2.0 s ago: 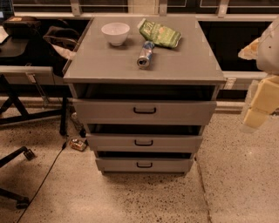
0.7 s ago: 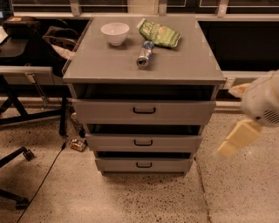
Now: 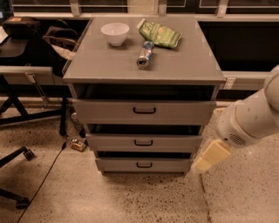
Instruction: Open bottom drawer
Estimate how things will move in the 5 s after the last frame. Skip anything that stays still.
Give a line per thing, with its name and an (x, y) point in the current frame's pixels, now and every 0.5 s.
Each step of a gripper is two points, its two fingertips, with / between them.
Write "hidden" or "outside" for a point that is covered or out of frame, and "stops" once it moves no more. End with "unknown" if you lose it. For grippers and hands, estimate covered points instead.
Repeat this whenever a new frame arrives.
robot gripper with yellow fingers: (195, 170)/(214, 111) (188, 175)/(208, 120) (185, 176)/(208, 126) (179, 181)/(211, 135) (175, 181)/(206, 142) (171, 183)/(200, 148) (170, 186)/(197, 152) (168, 191)/(195, 160) (166, 195)/(193, 166) (167, 196)/(190, 169) (169, 195)/(185, 169)

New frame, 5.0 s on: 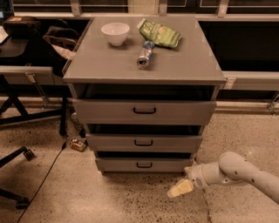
robot gripper with yellow fingers: (169, 195)/(185, 169) (167, 195)/(185, 169) (163, 195)/(184, 171) (160, 191)/(184, 168) (159, 189)/(184, 167) (159, 189)/(184, 168) (159, 189)/(184, 169) (157, 185)/(180, 166) (155, 181)/(176, 162) (151, 176)/(173, 158) (148, 173)/(170, 156)

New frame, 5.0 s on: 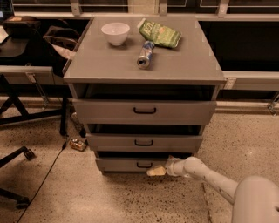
robot gripper with yellow fingers: (148, 173)/(170, 156) (145, 170)/(167, 155) (144, 169)/(166, 154) (147, 165)/(161, 155) (150, 163)/(157, 157) (152, 162)/(153, 159) (152, 162)/(153, 159) (151, 161)/(153, 159) (151, 162)/(153, 159) (145, 168)/(159, 156) (143, 172)/(163, 157)

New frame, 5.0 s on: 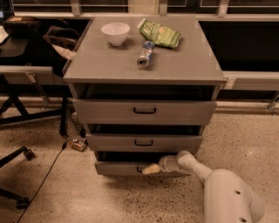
grey bottom drawer: (144, 165) (144, 166) (144, 167) (144, 168) (144, 169) (144, 171) (144, 171) (144, 173) (144, 174) (144, 175) (144, 177)
robot gripper with yellow fingers: (143, 172)/(163, 157) (146, 169)/(159, 158) (148, 171)/(155, 162) (149, 174)/(153, 167) (151, 176)/(153, 171) (151, 178)/(153, 173) (151, 179)/(153, 174) (151, 182)/(153, 177) (152, 185)/(153, 179) (152, 186)/(153, 181) (152, 188)/(154, 184)

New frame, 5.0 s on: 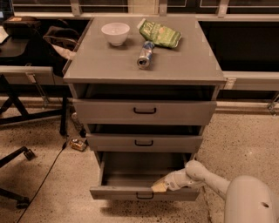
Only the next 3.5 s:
robot gripper with yellow fingers: (152, 188)/(154, 184) (152, 189)/(155, 184) (153, 194)/(155, 188) (156, 199)/(157, 194) (161, 204)/(162, 202) (164, 218)/(166, 215) stops

